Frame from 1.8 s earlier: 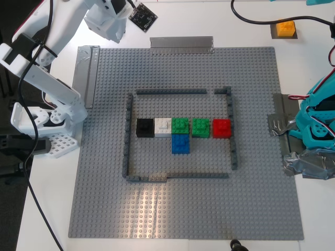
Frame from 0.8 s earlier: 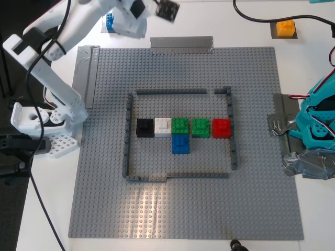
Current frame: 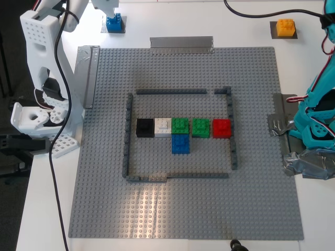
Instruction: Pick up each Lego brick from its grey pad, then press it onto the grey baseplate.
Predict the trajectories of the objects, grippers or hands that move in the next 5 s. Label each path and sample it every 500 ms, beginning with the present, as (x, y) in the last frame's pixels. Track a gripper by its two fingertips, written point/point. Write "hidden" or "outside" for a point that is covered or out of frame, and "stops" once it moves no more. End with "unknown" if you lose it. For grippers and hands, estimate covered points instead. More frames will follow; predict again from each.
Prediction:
blue Lego brick: (114, 22) (114, 22) (114, 22) (114, 22) (114, 22) (114, 22) (116, 24) (118, 25) (124, 36) (147, 66) (169, 92)
robot's left gripper: outside outside (286, 9)/outside (287, 18)/(287, 8) (287, 20)/(287, 10) (290, 25)/(289, 15) (288, 31)/(287, 22) (284, 31)/(283, 22) (282, 31)/(281, 22) (282, 31)/(282, 25) (284, 32)/(284, 28)
robot's right gripper: (113, 18)/(114, 16) (106, 22)/(107, 10) (113, 24)/(114, 13) (115, 25)/(116, 15) (114, 23)/(115, 14) (114, 23)/(114, 18) (116, 23)/(117, 19) (117, 9)/(118, 5) (120, 34)/(123, 30) (138, 75)/(144, 74) (162, 89)/(167, 88)

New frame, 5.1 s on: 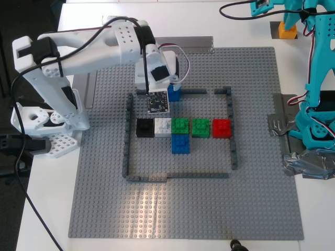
blue Lego brick: (173, 93) (179, 102) (177, 109) (178, 110) stops
orange Lego brick: (287, 30) (288, 30) (292, 29) (286, 25) (281, 20) (276, 15) (257, 52) (238, 90) (227, 127) (215, 145) (201, 158)
robot's left gripper: (284, 32)/(284, 28) (285, 31)/(285, 28) (287, 28)/(287, 24) outside outside (275, 16)/(272, 11) (258, 65)/(253, 63) (241, 92)/(235, 92) (235, 133)/(230, 135) (229, 154)/(223, 154) (202, 164)/(196, 163)
robot's right gripper: (166, 91)/(171, 91) (173, 99)/(178, 99) (171, 106)/(176, 106) (175, 108)/(181, 107) (174, 108)/(179, 108) (173, 108)/(179, 108) (173, 108)/(182, 108) (168, 102)/(177, 100) (144, 74)/(146, 73) (121, 48)/(121, 47) (112, 37)/(113, 36)

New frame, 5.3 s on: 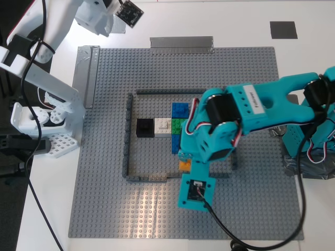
orange Lego brick: (189, 162) (183, 157) (182, 161) (183, 163) (182, 164) (181, 161) (179, 156) (178, 158) (179, 162) (179, 160) (180, 158)
robot's left gripper: (191, 166)/(185, 165) (182, 162)/(177, 161) (180, 167)/(175, 166) (181, 171)/(176, 170) (179, 172)/(174, 171) (179, 173)/(174, 172) (177, 161)/(172, 161) (175, 160)/(170, 160) (177, 169)/(172, 169) (177, 166)/(172, 165) (177, 164)/(172, 163)
robot's right gripper: (108, 36)/(109, 35) (112, 23)/(112, 23) (120, 20)/(120, 19) (117, 23)/(117, 23) (114, 24)/(114, 24) (114, 22)/(115, 22) (115, 23)/(115, 23) (114, 25)/(114, 25) (113, 27)/(113, 27) stops

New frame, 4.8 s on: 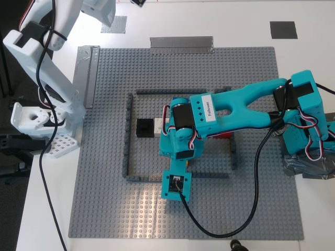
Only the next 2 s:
robot's left gripper: (177, 164)/(172, 163) (177, 164)/(170, 163) (182, 163)/(171, 162) (177, 141)/(165, 137) (197, 63)/(197, 62)

